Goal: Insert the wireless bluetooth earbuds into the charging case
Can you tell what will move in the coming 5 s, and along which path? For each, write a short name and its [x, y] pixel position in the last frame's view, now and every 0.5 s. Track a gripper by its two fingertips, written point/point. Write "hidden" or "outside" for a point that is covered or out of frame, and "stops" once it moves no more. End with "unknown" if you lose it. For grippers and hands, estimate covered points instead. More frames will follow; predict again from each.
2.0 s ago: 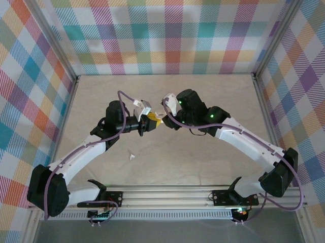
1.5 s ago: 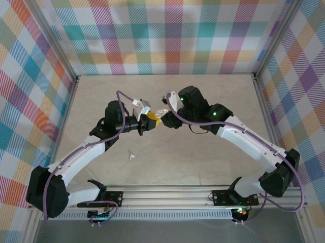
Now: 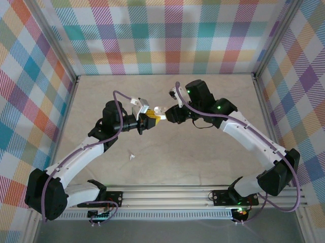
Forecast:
white charging case: [160, 113] [160, 114] [160, 114] [158, 112] [156, 109] [148, 110] [132, 115] [116, 120] [112, 121] stops
white earbud: [158, 113] [158, 114] [158, 115] [156, 113] [154, 110] [147, 111] [131, 116] [115, 121] [111, 123] stops
robot's left gripper: [158, 115]/[159, 117] [158, 116]/[160, 118] [159, 117]/[160, 119] [158, 116]/[160, 118] [157, 115]/[158, 117] [143, 112]/[145, 114] [120, 120]/[123, 121] [112, 125]/[115, 125] [111, 126]/[114, 126] stops
robot's right gripper: [166, 114]/[169, 112] [166, 112]/[169, 111] [165, 116]/[168, 114] [169, 111]/[171, 110] [164, 113]/[165, 112] [165, 116]/[167, 115] [153, 143]/[156, 142] [135, 154]/[137, 152] [130, 155]/[133, 152] stops

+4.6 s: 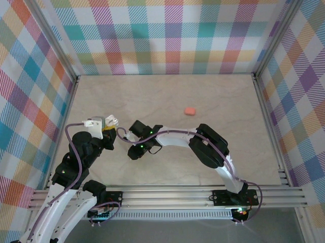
white charging case: [112, 121] [111, 121] [110, 121] [113, 121] [127, 121] [147, 124] [157, 125] stops
white earbud: [110, 123] [110, 123] [109, 123] [111, 123] [126, 122] [144, 124] [154, 125] stops
robot's left gripper: [110, 126]/[113, 126] [110, 126]/[113, 126] [109, 126]/[112, 126] [111, 126]/[114, 126] [124, 125]/[126, 125] [143, 126]/[145, 128] [154, 127]/[155, 129] [155, 125]/[156, 127] [156, 125]/[157, 127] stops
robot's right gripper: [131, 157]/[134, 154] [130, 157]/[133, 154] [131, 156]/[134, 153] [138, 151]/[139, 150] [166, 138]/[167, 137] [177, 121]/[179, 119] [172, 116]/[174, 114] [164, 123]/[165, 121] [162, 121]/[163, 119] stops

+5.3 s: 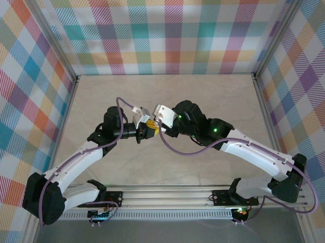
robot's right gripper: [160, 120]/[161, 117] [158, 118]/[159, 116] [157, 119]/[158, 117] [157, 121]/[158, 118] [156, 124]/[158, 118] [156, 127]/[159, 120] [158, 133]/[160, 125] [164, 107]/[167, 103] [155, 115]/[157, 113] [155, 119]/[156, 117] [163, 110]/[165, 108]

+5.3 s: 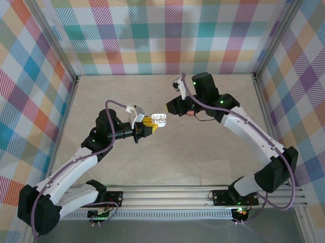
white charging case: [159, 120] [160, 119] [161, 120] [160, 119] [159, 115] [160, 107] [160, 107] [160, 107] [160, 109] [161, 122] [162, 136]
robot's left gripper: [156, 123]/[157, 125] [157, 122]/[158, 125] [158, 121]/[159, 124] [157, 120]/[159, 123] [155, 117]/[156, 119] [157, 109]/[158, 110] [158, 109]/[159, 110] [158, 108]/[159, 109] [148, 106]/[159, 113] [133, 112]/[149, 116] [129, 116]/[145, 119]
robot's right gripper: [166, 106]/[168, 105] [163, 110]/[164, 109] [161, 112]/[162, 112] [161, 114]/[162, 114] [170, 108]/[173, 107] [166, 110]/[169, 109] [163, 111]/[164, 111] [163, 111]/[164, 111] [164, 111]/[165, 111] [168, 125]/[170, 126] [163, 144]/[165, 144]

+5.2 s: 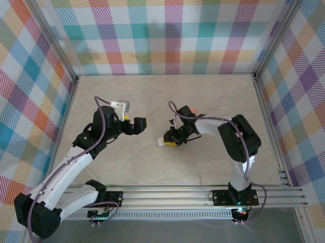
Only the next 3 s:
robot's left gripper: [128, 117]/[144, 119] [124, 116]/[141, 117] [114, 111]/[131, 112] [113, 120]/[130, 122] [105, 122]/[122, 122] stops
robot's right gripper: [164, 143]/[167, 144] [167, 137]/[174, 139] [189, 105]/[206, 106] [213, 111]/[231, 112] [221, 105]/[239, 106] [221, 105]/[239, 107] [219, 115]/[236, 117]

